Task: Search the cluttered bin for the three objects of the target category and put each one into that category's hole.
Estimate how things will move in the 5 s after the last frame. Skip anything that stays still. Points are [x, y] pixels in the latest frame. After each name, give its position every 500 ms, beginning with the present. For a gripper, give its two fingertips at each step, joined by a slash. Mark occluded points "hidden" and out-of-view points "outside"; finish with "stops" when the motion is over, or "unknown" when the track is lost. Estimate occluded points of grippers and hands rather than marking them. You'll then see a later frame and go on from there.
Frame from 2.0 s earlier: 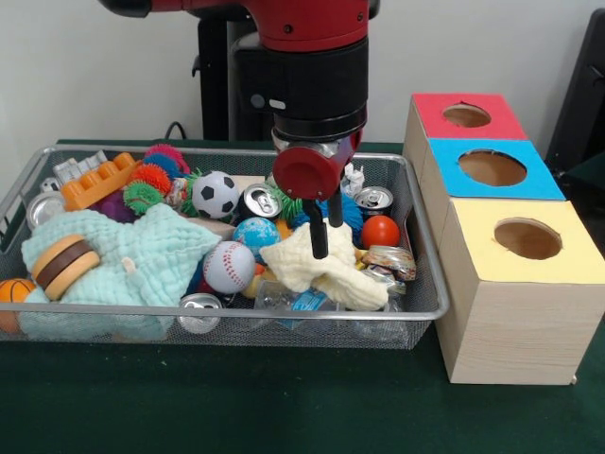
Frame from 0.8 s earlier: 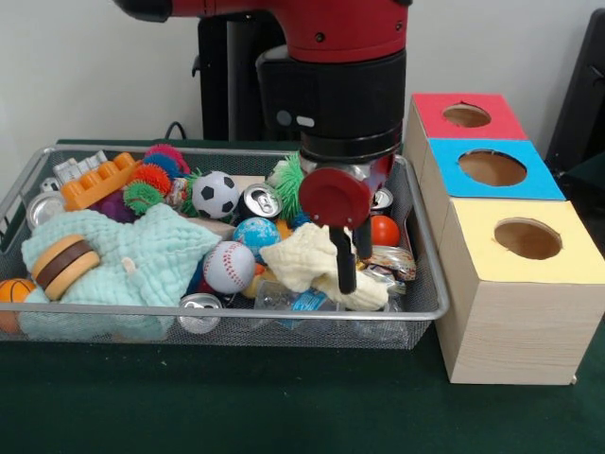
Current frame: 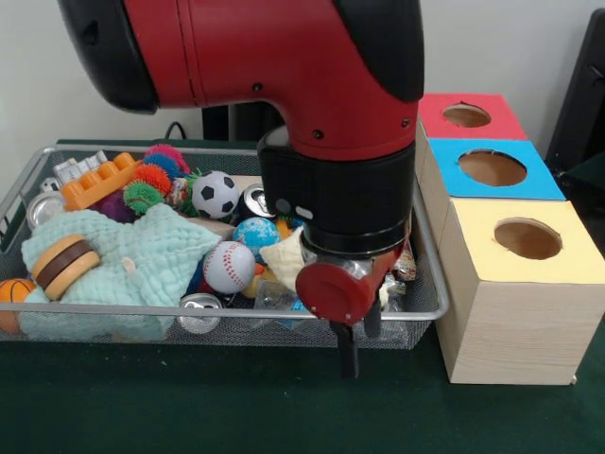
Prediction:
gripper: [374, 341]/[359, 373] [336, 334]/[316, 367] [313, 291]/[290, 323] [318, 268]/[298, 297] [310, 288]/[293, 315] [279, 286]/[261, 312] [253, 250]/[234, 274] [250, 243]/[232, 265] [260, 246]/[243, 266] [272, 235]/[257, 255] [286, 227]/[271, 246]

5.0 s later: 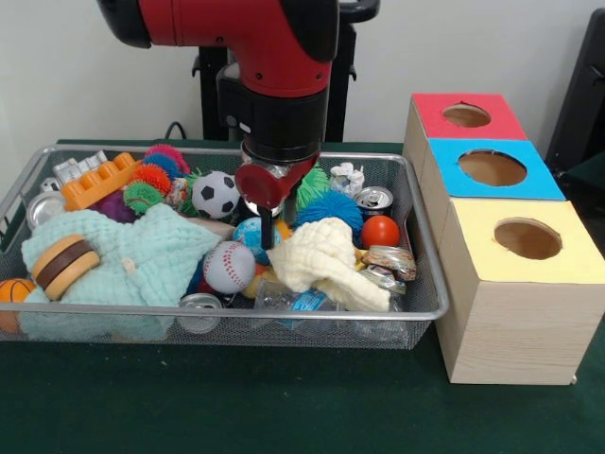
clear plastic bottle with blue label: [301, 305] [301, 305] [301, 305] [301, 305] [301, 305] [300, 306] [298, 306] [293, 307] [288, 308] stops
gripper: [286, 227]/[271, 246] [329, 217]/[315, 237] [362, 216]/[348, 236] [358, 232]/[342, 253] [352, 264]/[334, 286] [340, 283]/[321, 307] [315, 291]/[294, 314] [299, 289]/[277, 312] [289, 284]/[267, 305] [295, 283]/[274, 303] [298, 293]/[277, 312]

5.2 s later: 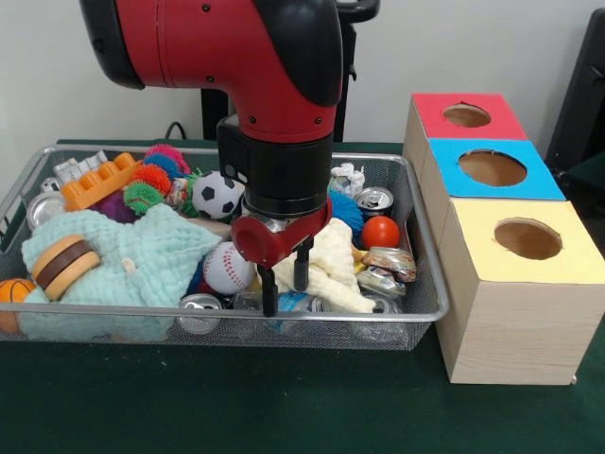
white toy baseball: [229, 268] [229, 268] [229, 268] [229, 268] [229, 268] [228, 270] [228, 270] [228, 270] [228, 270] [225, 262] [223, 256]
gripper: [297, 293]/[277, 312] [297, 293]/[276, 313] [297, 294]/[276, 313] [297, 295]/[276, 314] [278, 312]/[273, 316] [275, 315]/[275, 315] [291, 303]/[279, 313] [295, 300]/[274, 317] [294, 302]/[273, 319] [290, 328]/[269, 344] [289, 341]/[267, 356]

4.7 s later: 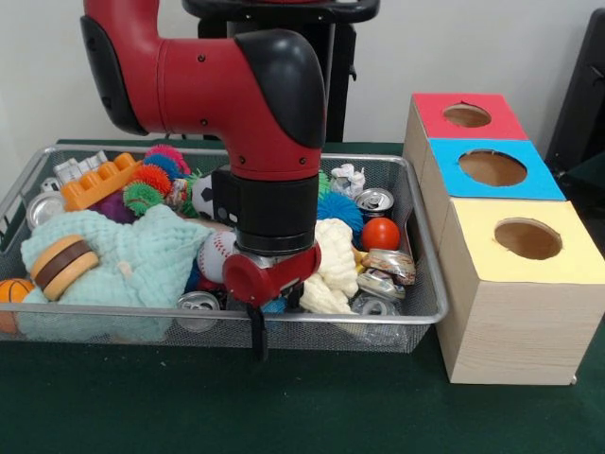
cream cloth: [315, 270] [315, 270] [315, 270] [315, 270] [315, 268] [316, 265] [315, 256] [315, 247] [315, 247] [315, 254] [316, 266]
silver mesh bin: [210, 249] [210, 249] [210, 249] [210, 248] [210, 246] [210, 244] [210, 239] [210, 234] [210, 233] [210, 239] [210, 245]
white toy baseball: [223, 256] [223, 256] [223, 256] [223, 256] [224, 255] [224, 252] [223, 244] [223, 235] [223, 234] [225, 245] [228, 262]
clear plastic bottle with blue label: [275, 315] [275, 315] [275, 315] [274, 312] [275, 310] [275, 305] [275, 295] [276, 284] [276, 283] [276, 294] [277, 312]
gripper: [289, 341]/[267, 357] [289, 341]/[267, 356] [288, 340]/[267, 355] [287, 335]/[265, 351] [286, 332]/[266, 347] [287, 328]/[267, 342] [286, 315]/[266, 329] [287, 299]/[266, 313] [287, 296]/[266, 310] [288, 306]/[268, 321] [313, 311]/[294, 329]

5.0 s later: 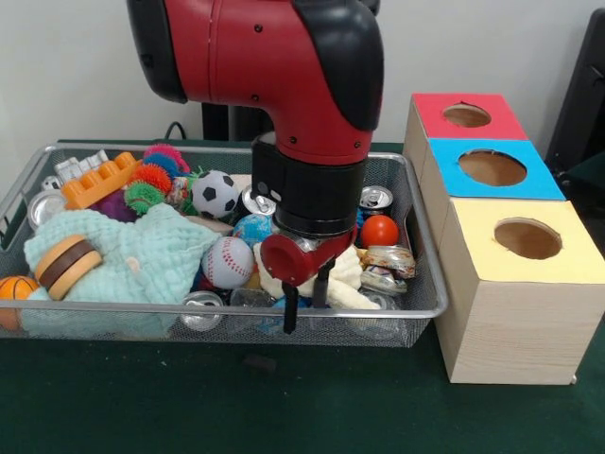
gripper: [315, 311]/[297, 329] [324, 306]/[305, 326] [316, 294]/[297, 314] [293, 289]/[271, 307] [252, 306]/[228, 324] [248, 314]/[224, 330] [252, 281]/[229, 296] [255, 258]/[233, 273] [270, 265]/[251, 281] [275, 269]/[256, 285] [270, 246]/[249, 262]

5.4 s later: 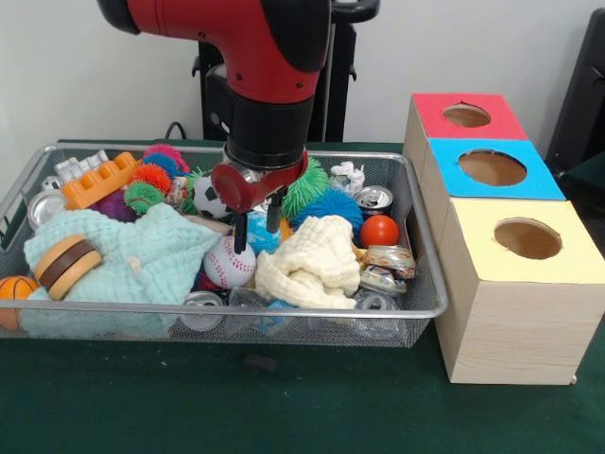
cream cloth: [310, 264] [310, 264] [311, 264] [313, 265] [318, 267] [324, 267] [325, 265] [328, 263] [330, 261] [332, 258] [334, 255]
yellow rubber duck: [257, 275] [257, 275] hidden hidden hidden [269, 276] [273, 273] stops
gripper: [267, 234]/[246, 250] [276, 248]/[256, 265] [284, 261]/[264, 278] [281, 264]/[261, 281] [297, 279]/[278, 296] [302, 294]/[302, 294] [309, 282]/[309, 282] [319, 275]/[297, 287] [322, 273]/[298, 285] [323, 269]/[300, 281] [324, 260]/[301, 273]

